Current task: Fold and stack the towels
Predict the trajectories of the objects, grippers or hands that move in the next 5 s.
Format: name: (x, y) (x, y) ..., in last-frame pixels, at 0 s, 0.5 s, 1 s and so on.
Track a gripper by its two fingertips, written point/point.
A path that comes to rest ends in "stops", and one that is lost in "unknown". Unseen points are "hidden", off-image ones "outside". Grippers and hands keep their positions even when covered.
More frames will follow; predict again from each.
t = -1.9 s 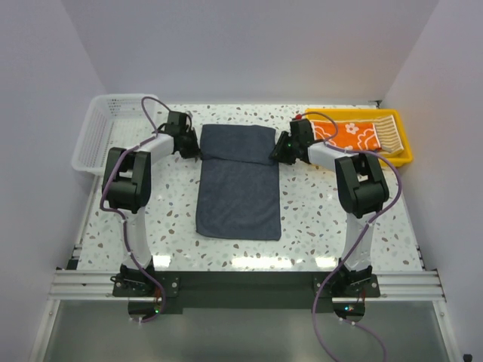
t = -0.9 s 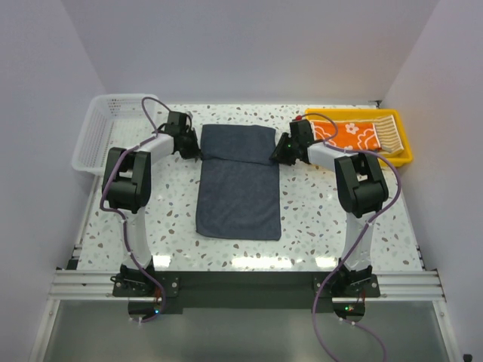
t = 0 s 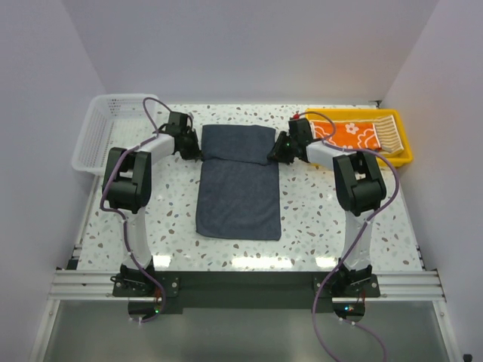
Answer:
dark blue towel: (239, 183) (239, 183) (239, 183) (239, 183) (239, 183) (239, 183) (239, 183) (239, 183) (239, 184) (239, 190) (239, 196)
robot's left gripper: (203, 157)/(203, 157) (202, 157)/(202, 157) (202, 157)/(202, 157) (200, 147)/(200, 147) (200, 147)/(200, 147) (200, 148)/(200, 148) (200, 148)/(200, 148) (200, 148)/(200, 148) (199, 144)/(199, 144) (194, 145)/(194, 145) (192, 188)/(192, 188)
robot's right gripper: (268, 157)/(273, 159) (264, 156)/(268, 158) (266, 156)/(266, 156) (269, 151)/(269, 151) (263, 149)/(274, 153) (261, 151)/(269, 154) (260, 154)/(264, 155) (264, 159)/(264, 159) (272, 149)/(272, 149) (280, 151)/(280, 151) (282, 186)/(282, 186)

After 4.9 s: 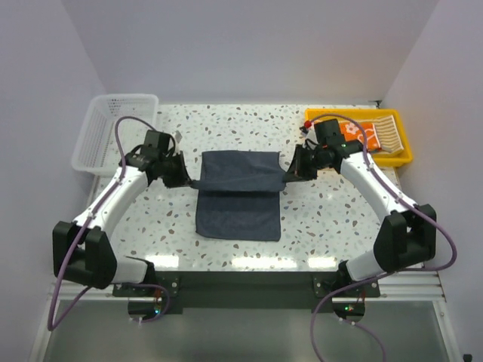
robot's left gripper: (192, 184)/(192, 184) (189, 199)/(189, 199) (195, 221)/(195, 221) (193, 234)/(193, 234) (191, 239)/(199, 237) (192, 209)/(205, 206) (194, 179)/(206, 176) (199, 171)/(209, 168) (198, 171)/(206, 169) (202, 167)/(202, 167) (196, 165)/(196, 165)
robot's right gripper: (284, 180)/(284, 180) (283, 210)/(283, 210) (281, 228)/(281, 228) (282, 236)/(282, 236) (279, 227)/(291, 229) (268, 188)/(276, 187) (275, 169)/(281, 170) (270, 168)/(276, 170) (269, 167)/(274, 168) (272, 167)/(272, 167) (274, 166)/(274, 167)

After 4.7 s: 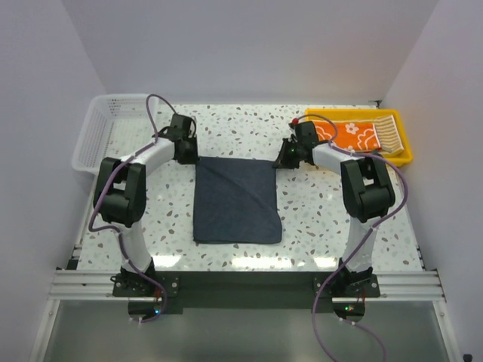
dark blue towel: (236, 201) (236, 201) (236, 201) (236, 201) (236, 201) (236, 201) (236, 201) (238, 170) (240, 139) (241, 135) (244, 167)
robot's left gripper: (197, 163)/(197, 163) (194, 167)/(197, 167) (182, 156)/(202, 158) (192, 156)/(206, 163) (196, 157)/(207, 164) (195, 158)/(204, 164) (198, 160)/(204, 165) (200, 164)/(200, 164) (195, 133)/(195, 133) (192, 127)/(192, 127) (191, 139)/(191, 139)
robot's right gripper: (274, 166)/(274, 166) (272, 160)/(274, 161) (270, 154)/(280, 152) (270, 159)/(276, 155) (269, 162)/(273, 158) (269, 164)/(269, 164) (269, 164)/(269, 164) (269, 164)/(269, 164) (274, 124)/(274, 124) (291, 118)/(291, 118) (301, 132)/(301, 132)

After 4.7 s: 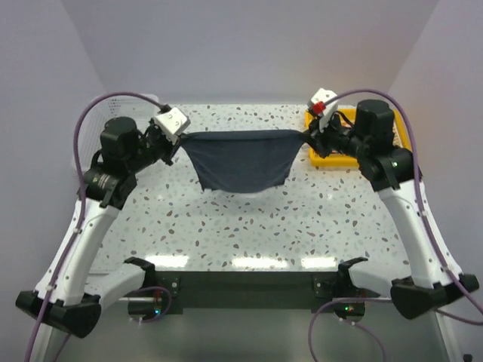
dark blue towel: (242, 159) (245, 174) (242, 181) (241, 179) (241, 179) (241, 179) (241, 179) (241, 179) (241, 179) (242, 180) (244, 182)
robot's left gripper: (187, 136)/(187, 136) (203, 155)/(203, 155) (198, 145)/(200, 146) (176, 152)/(198, 149) (188, 212)/(204, 208) (193, 215)/(208, 211) (197, 213)/(210, 210) (203, 213)/(207, 212) (205, 215)/(205, 215) (208, 199)/(208, 199) (217, 224)/(217, 224)
robot's right gripper: (301, 134)/(301, 134) (282, 136)/(283, 136) (273, 134)/(280, 130) (281, 152)/(293, 151) (283, 201)/(287, 202) (279, 199)/(283, 200) (281, 203)/(285, 204) (283, 204)/(283, 204) (283, 204)/(283, 204) (288, 185)/(288, 185) (295, 202)/(295, 202)

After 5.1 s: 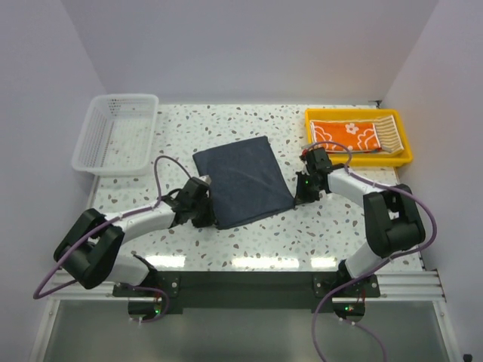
dark blue towel: (244, 183) (245, 184) (246, 185) (246, 186) (246, 187) (246, 188) (244, 191) (243, 194) stops
robot's left gripper: (218, 224)/(218, 224) (221, 214)/(221, 214) (223, 229)/(223, 229) (211, 225)/(229, 224) (230, 209)/(242, 211) (229, 224)/(238, 227) (225, 230)/(234, 233) (223, 231)/(234, 234) (222, 232)/(234, 235) (220, 217)/(240, 222) (210, 220)/(224, 222)
robot's right gripper: (295, 203)/(295, 203) (298, 190)/(298, 190) (301, 203)/(301, 203) (292, 180)/(299, 180) (274, 158)/(278, 158) (270, 166)/(273, 166) (272, 165)/(275, 165) (269, 177)/(273, 176) (281, 185)/(284, 185) (281, 182)/(287, 181) (284, 223)/(288, 222)

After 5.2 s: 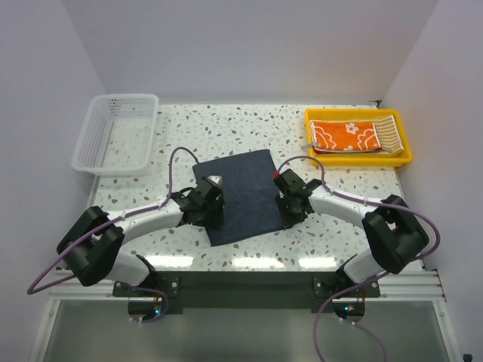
dark blue towel: (242, 198) (244, 202) (244, 202) (244, 202) (243, 201) (242, 199) (240, 190) (239, 184) (240, 184) (243, 186) (244, 192)
robot's left gripper: (209, 223)/(222, 224) (195, 192)/(218, 196) (186, 157)/(204, 167) (194, 160)/(205, 169) (197, 166)/(203, 172) (200, 167)/(200, 167) (198, 153)/(198, 153) (191, 158)/(191, 158) (193, 150)/(193, 150) (201, 168)/(201, 168) (202, 189)/(202, 189)
robot's right gripper: (284, 226)/(288, 225) (273, 202)/(283, 198) (268, 155)/(278, 145) (265, 157)/(271, 148) (269, 158)/(271, 156) (271, 157)/(271, 157) (276, 142)/(276, 142) (274, 149)/(274, 149) (277, 129)/(277, 129) (282, 145)/(282, 145) (286, 179)/(287, 179)

